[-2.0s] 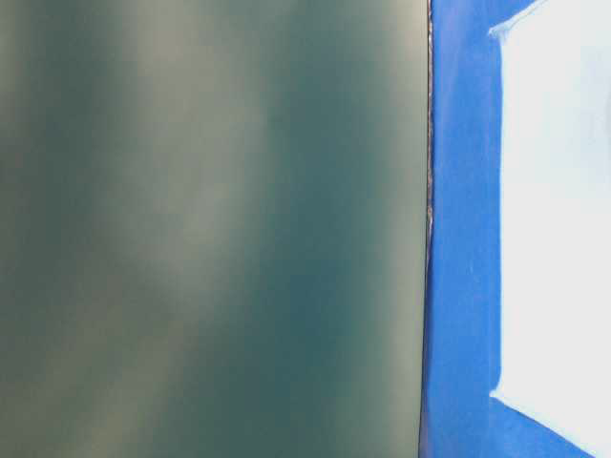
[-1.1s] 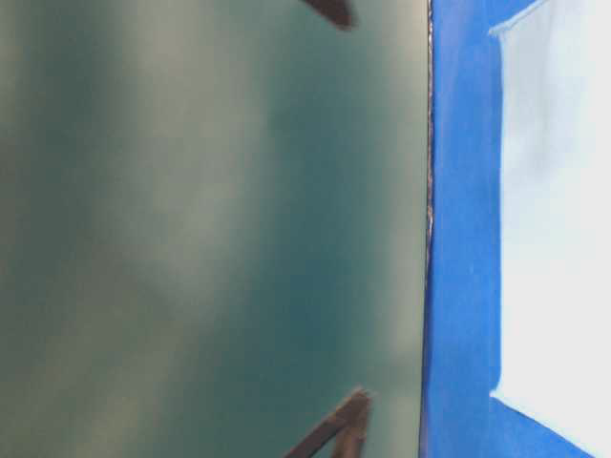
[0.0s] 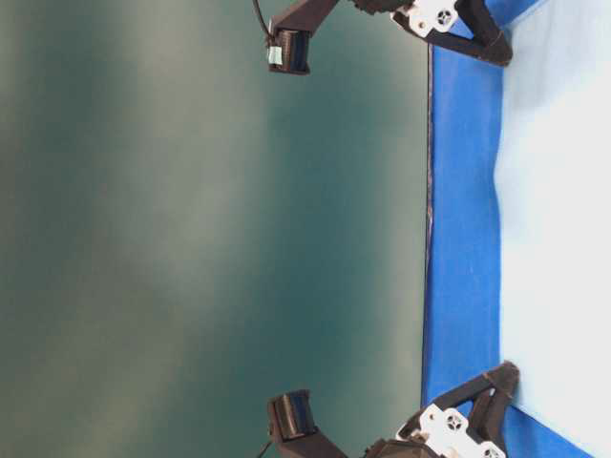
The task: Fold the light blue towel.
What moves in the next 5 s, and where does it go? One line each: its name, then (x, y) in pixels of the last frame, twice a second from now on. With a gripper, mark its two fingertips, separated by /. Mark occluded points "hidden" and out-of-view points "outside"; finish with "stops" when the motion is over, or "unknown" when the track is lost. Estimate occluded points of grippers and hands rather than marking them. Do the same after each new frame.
light blue towel: (569, 219) (569, 219) (544, 223) (568, 223) (590, 221) (602, 219) stops
left gripper: (509, 364)/(516, 370) (505, 367)/(512, 374) (453, 375)/(460, 382) (517, 414)/(526, 422) (556, 438)/(567, 447) outside outside (509, 408)/(559, 437) (554, 419)/(600, 440) (585, 434)/(609, 445) (599, 442)/(609, 446)
right gripper: (504, 65)/(511, 59) (501, 64)/(508, 58) (440, 67)/(446, 61) (480, 27)/(487, 23) (504, 3)/(513, 0) outside outside (497, 3)/(539, 0) (548, 1)/(583, 0) outside outside

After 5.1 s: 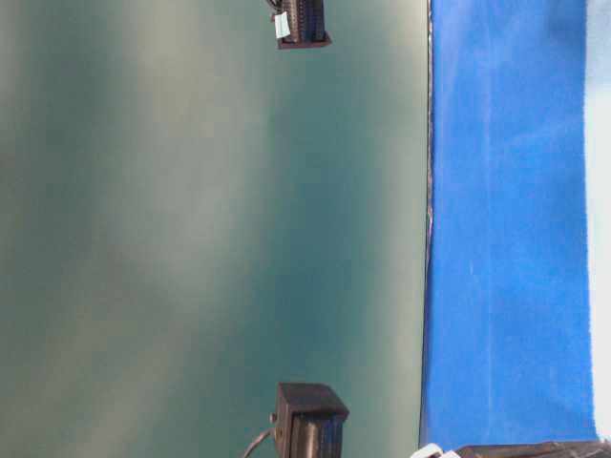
light blue towel: (603, 219) (525, 219) (446, 218) (414, 209) (438, 176) (483, 109) (526, 27) (537, 85) (542, 157) (552, 164) (552, 179)
left gripper: (601, 443)/(609, 447) (463, 439)/(470, 446) (324, 436)/(331, 445) (269, 376)/(279, 389) (281, 201)/(297, 218) outside outside outside (607, 201)/(609, 219) (587, 206)/(609, 252) (413, 252)/(472, 282)
right gripper: outside outside outside (295, 36)/(302, 31) (280, 150)/(287, 145) outside outside outside (387, 216)/(394, 210) (390, 219)/(397, 213) (343, 177)/(351, 171)

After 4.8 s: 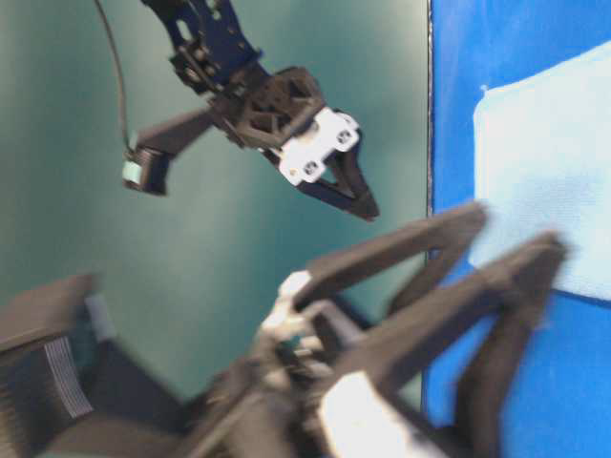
light blue towel: (552, 179) (552, 179) (552, 179) (552, 179) (552, 179) (552, 179) (552, 179) (541, 175) (530, 170) (524, 164) (551, 154)
left gripper: (481, 210)/(561, 242) (318, 311)/(348, 337) (278, 407)/(294, 424) (296, 365)/(310, 375) (355, 321)/(366, 328) (440, 277)/(449, 284) (486, 250)/(493, 256) (458, 252)/(465, 258) (435, 252)/(442, 258) (433, 251)/(442, 259) (524, 262)/(531, 270)
right gripper: (370, 219)/(378, 213) (306, 119)/(314, 112) outside (318, 12)/(327, 9) (367, 42)/(375, 37) (447, 91)/(455, 84) (491, 119)/(497, 112) (464, 114)/(469, 108) (438, 105)/(444, 98) (431, 81)/(438, 73) (498, 43)/(507, 34)

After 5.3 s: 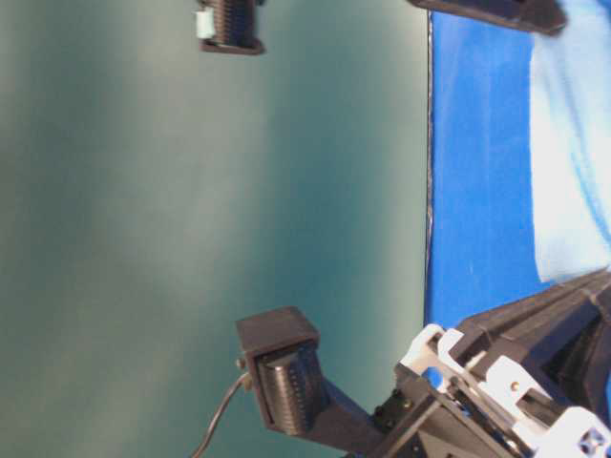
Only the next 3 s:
left gripper: (609, 271)/(609, 279) (609, 296)/(609, 315) (491, 300)/(545, 327) (324, 368)/(351, 414) outside outside outside
right gripper: (556, 33)/(565, 24) (559, 34)/(602, 25) (516, 34)/(551, 19) outside outside outside outside

